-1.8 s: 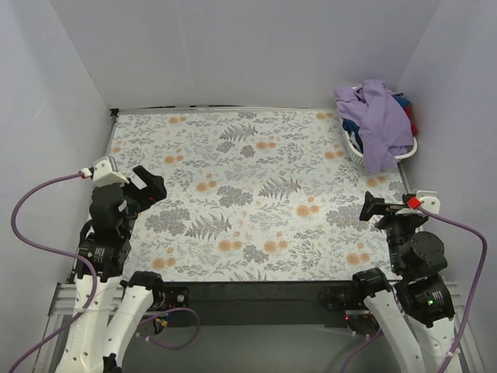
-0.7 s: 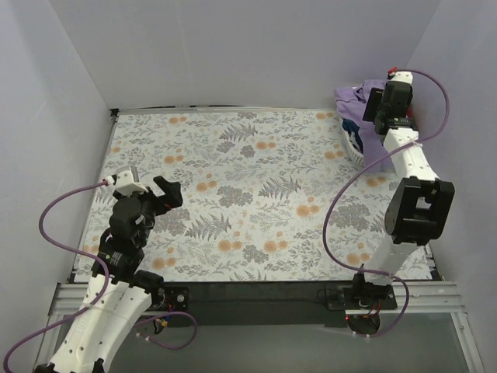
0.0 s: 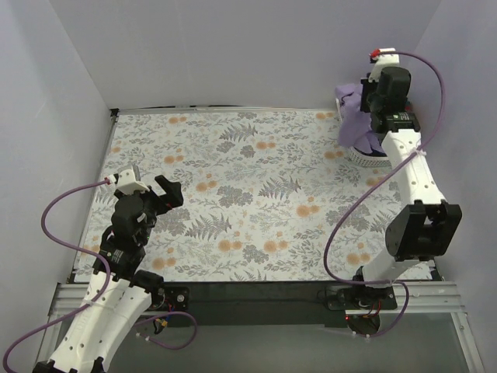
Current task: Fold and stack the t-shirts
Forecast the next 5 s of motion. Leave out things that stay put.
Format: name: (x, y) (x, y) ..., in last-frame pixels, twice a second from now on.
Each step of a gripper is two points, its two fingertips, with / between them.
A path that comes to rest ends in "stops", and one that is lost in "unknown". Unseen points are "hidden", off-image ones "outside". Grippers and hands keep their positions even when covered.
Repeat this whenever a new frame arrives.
purple t-shirt: (365, 119) (296, 162) (241, 197) (241, 195) (241, 191) (238, 189) (234, 184) (236, 121) (240, 120) (248, 162) (246, 162)
robot's left gripper: (152, 190)/(180, 182) (152, 191)/(180, 182) (177, 210)/(201, 197) (191, 233)/(206, 223) (196, 185)/(198, 183) (191, 187)/(194, 186) (184, 184)/(186, 182) (147, 79)/(150, 77) (114, 94)/(116, 91) (146, 164)/(149, 163) (144, 162)/(158, 151)
robot's right gripper: (367, 95)/(367, 95) (243, 147)/(255, 137) (274, 198)/(286, 193) (264, 203)/(273, 199) (257, 219)/(266, 215) (255, 201)/(265, 198) (259, 196)/(259, 196) (333, 95)/(333, 95) (364, 80)/(364, 80) (345, 114)/(345, 114) (304, 139)/(314, 137)

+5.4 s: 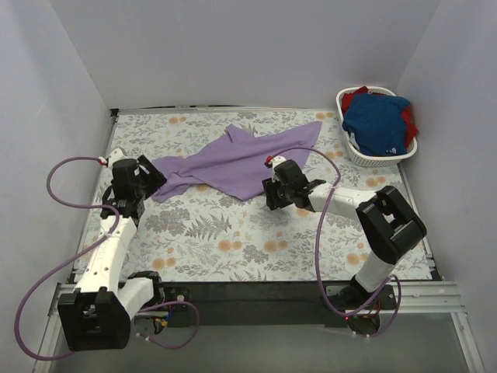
purple t-shirt: (242, 161) (242, 161) (243, 164) (246, 171) (248, 172) (249, 172) (252, 174) (263, 183) (263, 183) (265, 182) (268, 182)
robot's left gripper: (146, 187)/(162, 174) (152, 199)/(168, 186) (151, 198)/(167, 185) (151, 198)/(167, 185) (153, 198)/(169, 186) (153, 199)/(169, 186) (152, 199)/(169, 187) (152, 199)/(169, 187) (154, 201)/(170, 190) (165, 209)/(178, 197) (165, 206)/(177, 194)
robot's right gripper: (268, 203)/(278, 199) (258, 185)/(270, 185) (283, 183)/(283, 183) (282, 182)/(292, 178) (289, 196)/(297, 196) (280, 193)/(287, 193) (298, 196)/(298, 196) (311, 231)/(320, 230) (308, 204)/(315, 204) (317, 195)/(323, 196) (307, 193)/(314, 193)

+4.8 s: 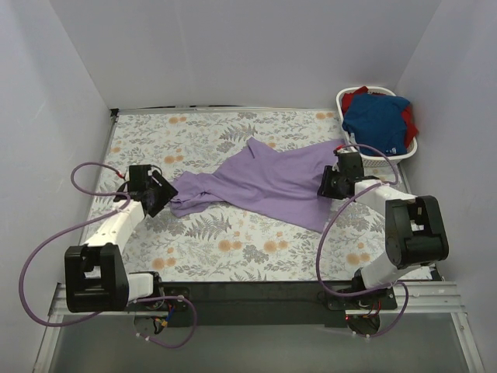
robot's left gripper: (163, 207)/(176, 193) (173, 198)/(177, 194) (172, 198)/(187, 189) (168, 194)/(184, 187) (169, 191)/(182, 185) (181, 187)/(182, 186) (213, 198)/(222, 197) (174, 203)/(187, 192) (179, 208)/(186, 201) (182, 206)/(185, 202) (181, 200)/(184, 197)
robot's right gripper: (318, 193)/(325, 194) (301, 199)/(308, 199) (302, 204)/(310, 204) (303, 206)/(310, 206) (302, 207)/(309, 206) (302, 208)/(309, 207) stops

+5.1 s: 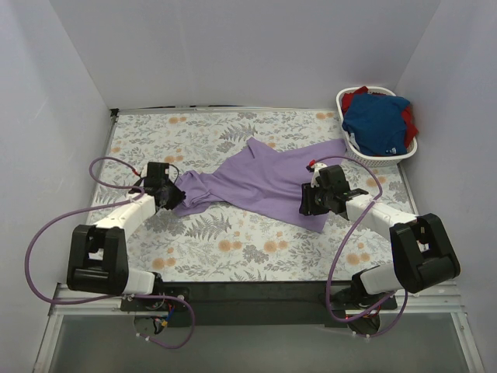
purple t-shirt: (268, 182) (268, 182) (268, 182) (268, 182) (267, 181) (257, 154) (246, 128) (242, 110) (215, 164) (249, 218) (254, 214)
robot's left gripper: (181, 200)/(184, 197) (180, 201)/(181, 200) (172, 190)/(174, 189) (173, 190)/(174, 189) (173, 190)/(174, 189) (168, 168)/(169, 166) (116, 64)/(117, 62) (28, 37)/(31, 34) (39, 24)/(42, 22) (162, 132)/(163, 131) (173, 142)/(174, 141)
robot's right gripper: (300, 210)/(308, 209) (308, 209)/(319, 208) (320, 220)/(334, 220) (316, 225)/(328, 225) (314, 227)/(323, 227) (318, 210)/(318, 210) (351, 97)/(351, 97) (408, 84)/(408, 84) (383, 98)/(383, 98) (337, 139)/(337, 139) (333, 141)/(333, 141)

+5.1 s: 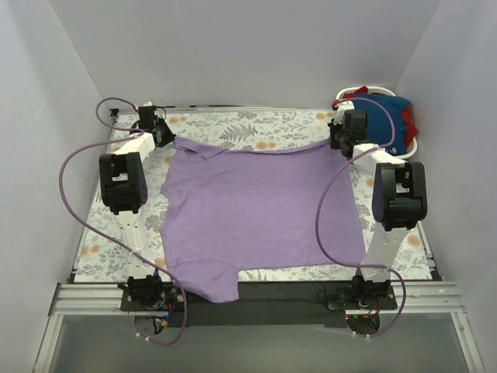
purple t-shirt: (256, 212) (256, 207) (256, 208) (256, 217) (257, 220) stops
robot's left gripper: (172, 139)/(174, 138) (171, 128)/(172, 127) (164, 131)/(165, 130) (163, 162)/(164, 161) (164, 186)/(165, 184) (172, 208)/(173, 206) (181, 206)/(182, 204) (181, 178)/(181, 176) stops
robot's right gripper: (333, 138)/(333, 138) (336, 134)/(336, 134) (337, 138)/(337, 138) (344, 156)/(344, 156) (349, 170)/(349, 170) (343, 182)/(347, 182) (296, 169)/(307, 166) (230, 214)/(234, 208) (207, 211)/(210, 205) (208, 210)/(209, 209) (209, 209)/(209, 209)

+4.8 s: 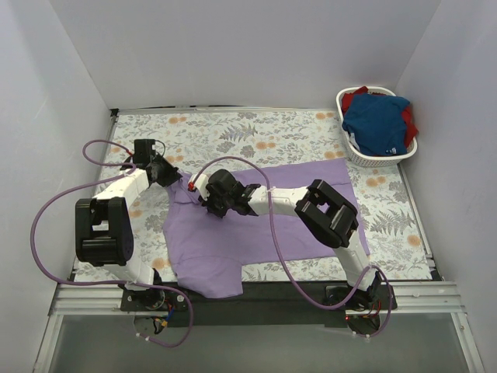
robot's left gripper: (181, 177)/(182, 175) (181, 177)/(182, 175) (180, 177)/(182, 175) (180, 177)/(182, 175) (174, 175)/(175, 173) (177, 210)/(178, 208) (178, 212)/(179, 211) (167, 209)/(178, 192) (170, 189)/(179, 178) (170, 184)/(179, 174) (173, 180)/(174, 179)
robot's right gripper: (209, 210)/(209, 210) (209, 206)/(209, 206) (204, 206)/(206, 202) (207, 206)/(207, 206) (215, 203)/(215, 203) (227, 219)/(227, 219) (228, 219)/(228, 219) (229, 226)/(229, 226) (229, 228)/(229, 228) (228, 227)/(228, 227) (232, 217)/(235, 209)

